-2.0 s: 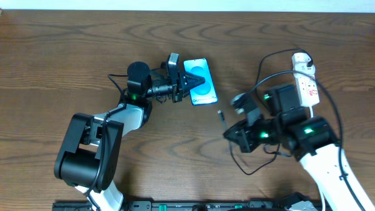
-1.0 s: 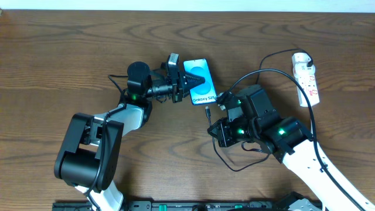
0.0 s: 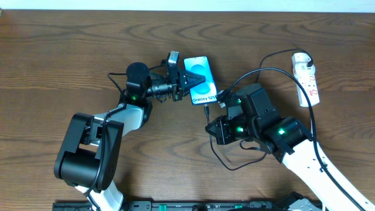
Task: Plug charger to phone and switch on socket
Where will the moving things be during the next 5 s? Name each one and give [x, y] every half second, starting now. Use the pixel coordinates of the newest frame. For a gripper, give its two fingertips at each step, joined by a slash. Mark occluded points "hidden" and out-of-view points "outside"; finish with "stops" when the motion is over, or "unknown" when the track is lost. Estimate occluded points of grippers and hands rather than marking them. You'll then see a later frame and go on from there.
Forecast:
robot's right gripper: [207, 129]/[207, 129] [207, 129]/[207, 129] [207, 129]/[207, 129] [207, 129]/[207, 129] [206, 130]/[206, 130] [206, 130]/[206, 130] [206, 129]/[206, 129] [206, 130]/[206, 130] [205, 126]/[205, 126] [206, 123]/[206, 123] [204, 119]/[204, 119]

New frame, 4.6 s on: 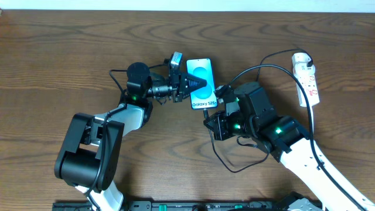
blue-screen smartphone: [202, 84] [204, 83] [207, 83] [209, 82] [208, 77] [208, 78] [205, 75] [203, 73] [208, 77] [217, 77] [224, 68]
black charging cable: [258, 114] [260, 114] [261, 114] [262, 114] [263, 112] [263, 112] [262, 110] [262, 109] [262, 111] [265, 112] [266, 109]
robot's left gripper: [207, 83]/[207, 83] [210, 81]/[210, 81] [212, 82]/[212, 82] [215, 84]/[215, 84] [214, 79]/[214, 79] [214, 80]/[214, 80] [212, 78]/[212, 77] [209, 75]/[209, 75] [215, 84]/[216, 84] [221, 82]/[221, 81] [230, 74]/[231, 74]
robot's right gripper: [206, 122]/[206, 122] [203, 118]/[203, 118] [213, 118]/[213, 118] [216, 114]/[224, 113] [217, 129]/[234, 124] [219, 116]/[222, 116] [216, 111]/[216, 111] [212, 107]/[212, 107] [208, 113]/[228, 107] [270, 117]/[307, 113] [287, 121]/[325, 122]

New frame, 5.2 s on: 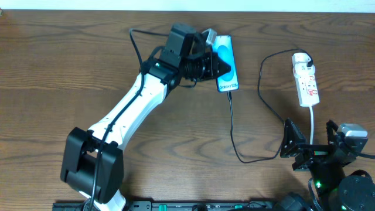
blue-screen smartphone: [225, 63] [224, 70] [223, 76] [223, 81] [225, 84] [225, 87] stops
robot's left gripper: [230, 67]/[231, 67] [232, 78]/[233, 78] [224, 82]/[225, 82] [230, 88]/[231, 88] [227, 89]/[230, 88] [224, 93]/[231, 91] [218, 93]/[227, 91] [215, 91]/[226, 89] [198, 89]/[214, 85] [145, 68]/[164, 65] [120, 77]/[144, 76]
robot's right gripper: [288, 120]/[327, 122] [289, 120]/[326, 122] [286, 119]/[323, 122] [275, 114]/[311, 117] [267, 113]/[303, 115] [267, 113]/[303, 115] [267, 113]/[303, 115] [267, 113]/[303, 116] [267, 116]/[303, 117] [267, 114]/[302, 119] [247, 108]/[281, 113]

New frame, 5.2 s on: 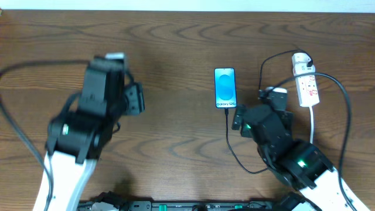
robot's left gripper: [114, 90]/[138, 89] [99, 96]/[129, 88] [91, 102]/[122, 95] [92, 125]/[123, 118] [95, 139]/[126, 131] [94, 140]/[125, 133] [91, 148]/[124, 145] [96, 148]/[129, 148] stops
robot's right gripper: [239, 106]/[272, 110] [228, 111]/[260, 113] [272, 109]/[289, 117] [283, 94]/[283, 94] [295, 110]/[295, 110] [309, 106]/[309, 106] [324, 98]/[324, 98] [334, 85]/[334, 85] [323, 77]/[323, 77] [319, 77]/[319, 77] [318, 74]/[318, 74]

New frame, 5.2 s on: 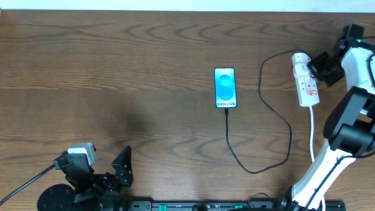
robot's left gripper: [96, 148]/[129, 148] [96, 148]/[129, 148] [96, 148]/[129, 148] [96, 148]/[129, 148] [91, 149]/[125, 148] [88, 163]/[122, 163] [91, 168]/[124, 167] [87, 140]/[120, 139] [100, 120]/[129, 119] stops
robot's right gripper: [314, 75]/[314, 75] [312, 78]/[312, 78] [362, 35]/[362, 35] outside outside outside outside outside stops

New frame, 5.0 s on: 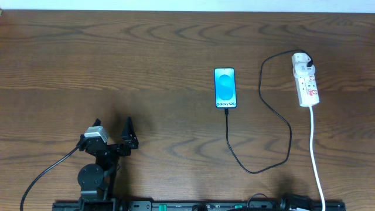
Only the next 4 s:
robot's right gripper: outside outside [354, 119]/outside [357, 137]/outside [328, 120]/[354, 147] [302, 122]/[325, 138] [298, 113]/[319, 122] [289, 115]/[312, 123] [280, 118]/[310, 122]

